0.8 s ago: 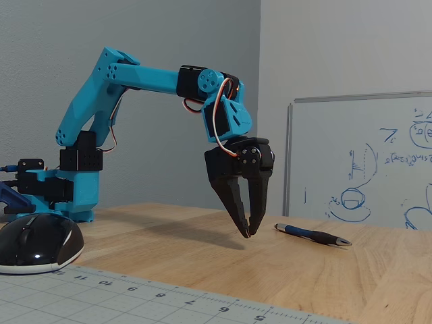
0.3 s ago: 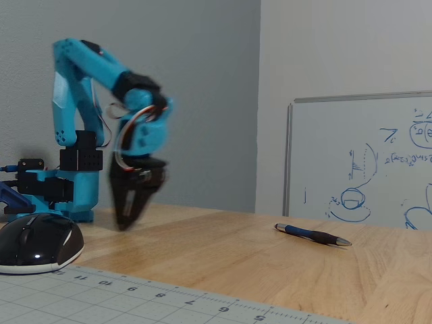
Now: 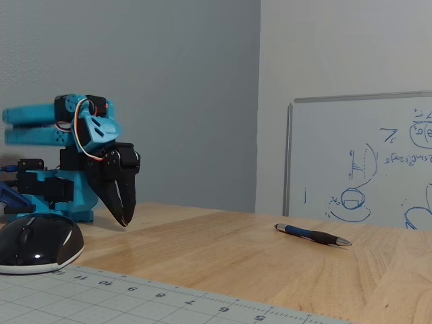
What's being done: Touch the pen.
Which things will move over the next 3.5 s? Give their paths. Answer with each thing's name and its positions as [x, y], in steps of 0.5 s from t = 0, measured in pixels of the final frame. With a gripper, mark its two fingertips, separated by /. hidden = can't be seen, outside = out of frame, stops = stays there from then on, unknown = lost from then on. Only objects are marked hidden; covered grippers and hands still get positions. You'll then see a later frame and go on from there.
blue and black pen: [313, 235] [313, 235] [313, 235] [313, 235] [313, 235] [326, 235] [335, 236] [335, 236]
gripper: [123, 228]/[123, 228] [135, 221]/[135, 221] [181, 194]/[181, 194] [268, 206]/[269, 206] [312, 222]/[312, 222] [324, 231]/[324, 231] stops

